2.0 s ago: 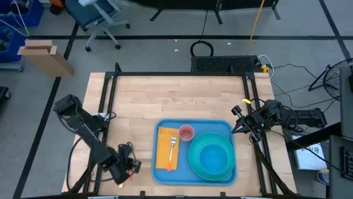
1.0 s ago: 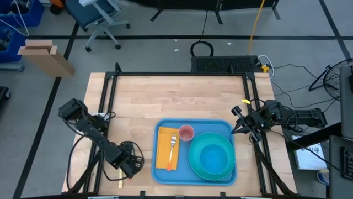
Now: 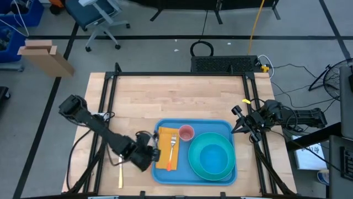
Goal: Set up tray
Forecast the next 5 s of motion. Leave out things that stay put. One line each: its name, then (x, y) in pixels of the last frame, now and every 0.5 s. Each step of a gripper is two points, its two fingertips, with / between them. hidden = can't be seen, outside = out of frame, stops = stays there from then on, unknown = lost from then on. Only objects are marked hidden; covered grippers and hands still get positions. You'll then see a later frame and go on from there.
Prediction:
orange-handled spoon: (152, 150) (162, 148) (167, 149) (167, 152) (167, 153) (167, 151) (167, 149) (168, 148) stops
robot's left gripper: (153, 151)/(153, 151) (167, 145)/(168, 145) (169, 151)/(170, 151) (168, 151)/(168, 151) (167, 152)/(169, 152) (166, 150)/(171, 150) (168, 146)/(171, 147) (167, 144)/(170, 145) stops

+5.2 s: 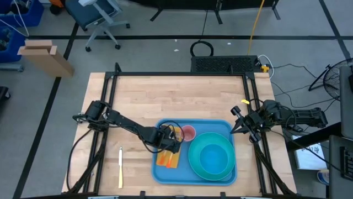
robot's left gripper: (170, 144)/(170, 144) (173, 145)/(174, 145) (171, 145)/(171, 145) (169, 144)/(173, 145) (149, 158)/(154, 159) (128, 174)/(134, 175) (121, 172)/(127, 173) (121, 169)/(126, 171) (162, 149)/(163, 155) (135, 127)/(137, 131) (115, 162)/(116, 162)

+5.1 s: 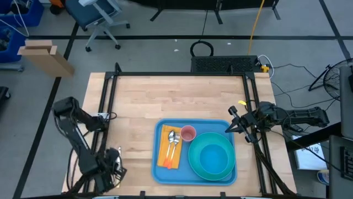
yellow-handled knife: (119, 167) (119, 167) (119, 167) (133, 159) (148, 151) (163, 141) (164, 146) (163, 149) stops
robot's left gripper: (115, 166)/(116, 166) (113, 171)/(123, 176) (117, 170)/(125, 174) (127, 167)/(129, 168) (144, 152)/(146, 153) (166, 143)/(167, 144) (164, 150)/(165, 151) (162, 152)/(164, 153) (158, 153)/(164, 155) (160, 143)/(166, 148) (178, 135)/(178, 136)

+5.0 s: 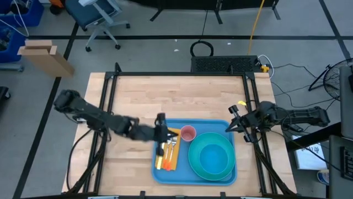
robot's left gripper: (178, 135)/(178, 136) (147, 114)/(147, 114) (141, 114)/(141, 114) (142, 117)/(142, 117) (143, 119)/(143, 119) (144, 120)/(144, 120) (142, 116)/(142, 116) (139, 116)/(139, 116) stops
robot's right gripper: (226, 131)/(226, 131) (227, 125)/(227, 125) (222, 125)/(222, 125) (221, 119)/(221, 119) (220, 123)/(220, 123) (221, 128)/(221, 128) (225, 132)/(225, 132) stops

